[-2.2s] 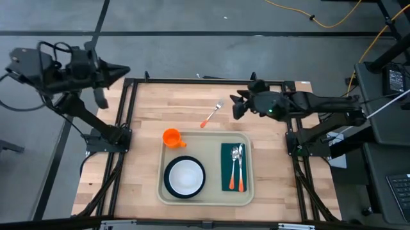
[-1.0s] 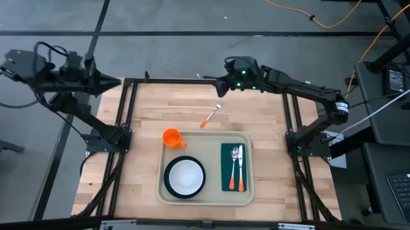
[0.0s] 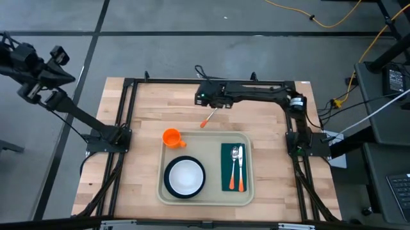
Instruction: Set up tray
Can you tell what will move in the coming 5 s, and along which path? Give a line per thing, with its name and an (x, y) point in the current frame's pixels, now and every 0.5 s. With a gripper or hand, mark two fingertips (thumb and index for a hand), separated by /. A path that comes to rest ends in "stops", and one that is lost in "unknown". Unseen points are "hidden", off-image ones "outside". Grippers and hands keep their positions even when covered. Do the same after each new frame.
fork with orange handle: (212, 114) (212, 114) (212, 114) (212, 114) (213, 115) (214, 115) (215, 114) (215, 114) (215, 113) (215, 112) (214, 100)
robot's left gripper: (77, 80)/(77, 80) (71, 91)/(71, 92) (67, 92)/(66, 92) (63, 92)/(62, 93) (64, 93)/(63, 94) (65, 94)/(65, 95) (62, 96)/(61, 97) stops
robot's right gripper: (204, 102)/(211, 103) (206, 111)/(212, 113) (212, 112)/(218, 115) (208, 114)/(214, 118) (212, 113)/(217, 118) (213, 114)/(216, 117) (213, 114)/(216, 116) (213, 117)/(215, 119) (214, 118)/(215, 118) (215, 113)/(215, 113) (215, 100)/(215, 100)

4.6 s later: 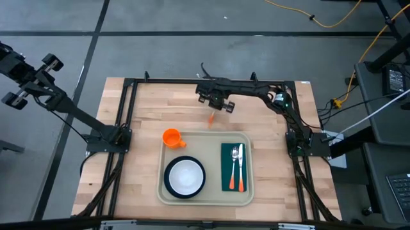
fork with orange handle: (215, 107) (213, 98) (206, 130) (217, 159) (221, 165) (223, 167) (224, 167) stops
robot's left gripper: (60, 95)/(59, 96) (60, 95)/(59, 96) (61, 95)/(60, 95) (71, 80)/(71, 81) stops
robot's right gripper: (215, 110)/(215, 110) (214, 100)/(214, 100) (205, 129)/(205, 129) (217, 159)/(217, 159) (221, 166)/(221, 166) (222, 171)/(222, 171) (224, 167)/(224, 167) (225, 169)/(225, 169) (226, 169)/(226, 169) (225, 169)/(227, 169) (220, 170)/(222, 170)

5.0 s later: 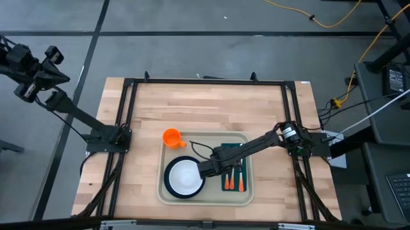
human hand: outside outside outside outside outside outside (30, 18)/(36, 21) (12, 43)/(20, 47) outside outside outside
robot's left gripper: (71, 80)/(71, 81) (71, 80)/(71, 81) (73, 82)/(73, 82) (79, 78)/(79, 79) (103, 87)/(103, 88) (156, 116)/(155, 116) (164, 127)/(163, 128) (167, 124)/(167, 124) (157, 129)/(156, 130) (153, 136)/(152, 137) (159, 145)/(159, 146)
robot's right gripper: (220, 170)/(222, 170) (197, 146)/(203, 143) (198, 99)/(203, 92) (242, 102)/(246, 96) (264, 115)/(265, 109) (264, 117)/(265, 111) (260, 122)/(260, 117) (260, 122)/(260, 118) (261, 122)/(261, 117) (261, 122)/(261, 117) (258, 124)/(258, 120)

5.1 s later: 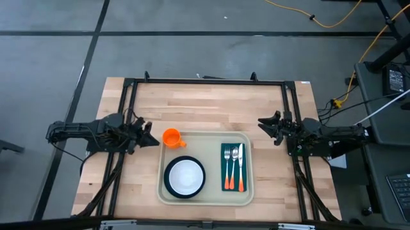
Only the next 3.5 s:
robot's left gripper: (159, 145)/(159, 145) (165, 129)/(165, 131) (165, 123)/(165, 125) (161, 119)/(161, 122) stops

